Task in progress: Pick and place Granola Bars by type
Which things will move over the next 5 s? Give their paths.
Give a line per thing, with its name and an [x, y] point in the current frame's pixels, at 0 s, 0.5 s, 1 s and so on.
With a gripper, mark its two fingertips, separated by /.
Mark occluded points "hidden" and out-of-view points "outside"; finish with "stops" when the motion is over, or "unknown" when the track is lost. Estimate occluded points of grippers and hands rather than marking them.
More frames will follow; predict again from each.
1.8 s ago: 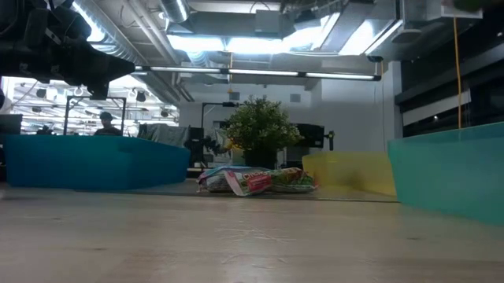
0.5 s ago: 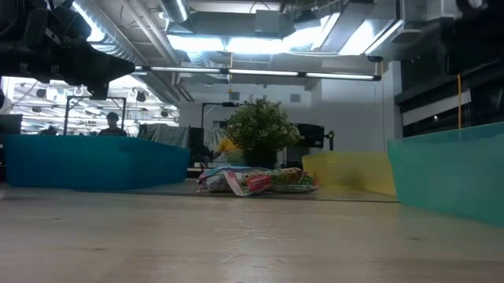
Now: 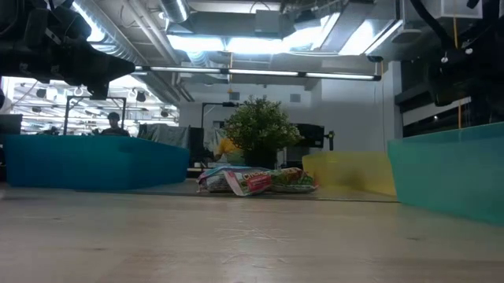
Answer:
robot's right gripper: outside outside [379, 48]/[382, 61] [327, 47]/[334, 58] [277, 57]/[285, 69] [252, 85]/[261, 92] [257, 111]/[270, 117] [253, 138]/[275, 143] [250, 170]/[274, 171] [253, 182]/[273, 181] [257, 181]/[267, 181]

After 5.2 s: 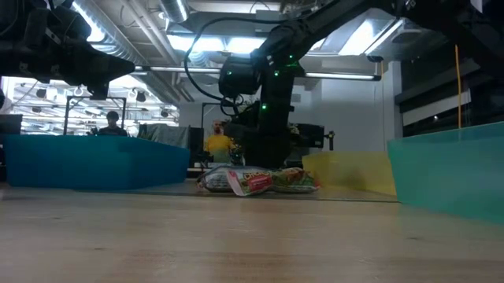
brown and blue granola bar: [275, 176] [284, 133] [296, 67] [343, 33] hidden hidden hidden hidden hidden hidden hidden
robot's right gripper: [258, 181]/[266, 181] [261, 130]/[268, 133] [273, 64]/[280, 68] [308, 37]/[312, 43] outside outside outside outside outside outside outside

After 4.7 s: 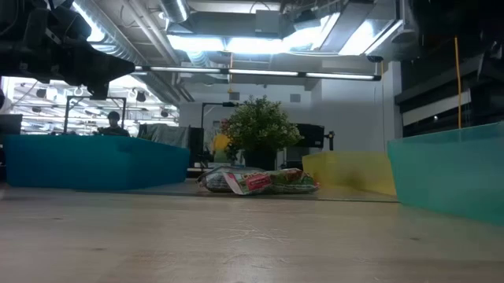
robot's right gripper: outside outside outside outside/[502, 90] [421, 63]/[410, 84] [338, 40]/[332, 57] [290, 18]/[283, 33] [303, 52]/[287, 65] [302, 69]/[280, 79] [310, 113]/[285, 120] [301, 126]/[279, 129]

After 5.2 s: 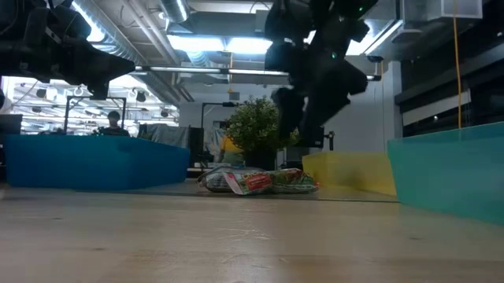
red, green and white granola bar: [270, 182] [270, 182] [270, 182] [270, 182] [269, 182] [270, 182] [270, 182] [270, 182] [274, 168] [278, 155] [282, 142]
robot's right gripper: [298, 140]/[278, 141] [298, 179]/[275, 176] [293, 199]/[272, 193] [286, 198]/[271, 194] [283, 198]/[274, 195] [286, 174]/[277, 173] [279, 159]/[274, 159] [299, 176]/[285, 179] [283, 183]/[271, 183] [282, 193]/[278, 192] [292, 150]/[291, 151]

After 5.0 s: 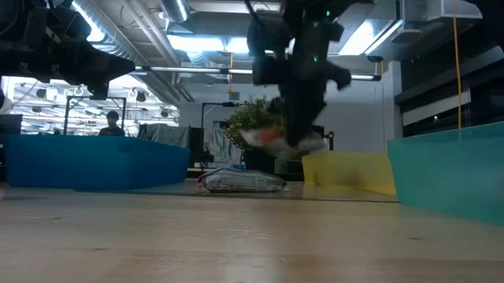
red, green and white granola bar: [282, 142] [285, 95] [304, 78] [333, 68] [343, 70] [349, 88] [345, 113] [346, 136] [353, 156] [356, 171] [355, 177]
robot's right gripper: [292, 150]/[291, 151] [286, 96]/[285, 97] [301, 85]/[301, 86] [332, 70]/[333, 71] [343, 73]/[343, 74] [350, 88]/[351, 88] [343, 111]/[344, 112] [344, 138]/[345, 138] [352, 155]/[353, 156] [350, 166]/[351, 166] [346, 165]/[348, 165]

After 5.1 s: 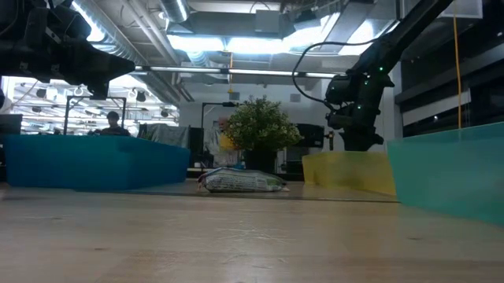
robot's right gripper: [346, 165]/[348, 165] [345, 164]/[349, 165] [342, 142]/[345, 143] [344, 140]/[347, 141] [343, 118]/[343, 120] [333, 42]/[330, 47] [314, 32]/[306, 40] [288, 41]/[277, 48] [278, 66]/[265, 72] [265, 121]/[253, 125] [247, 129]/[235, 135]

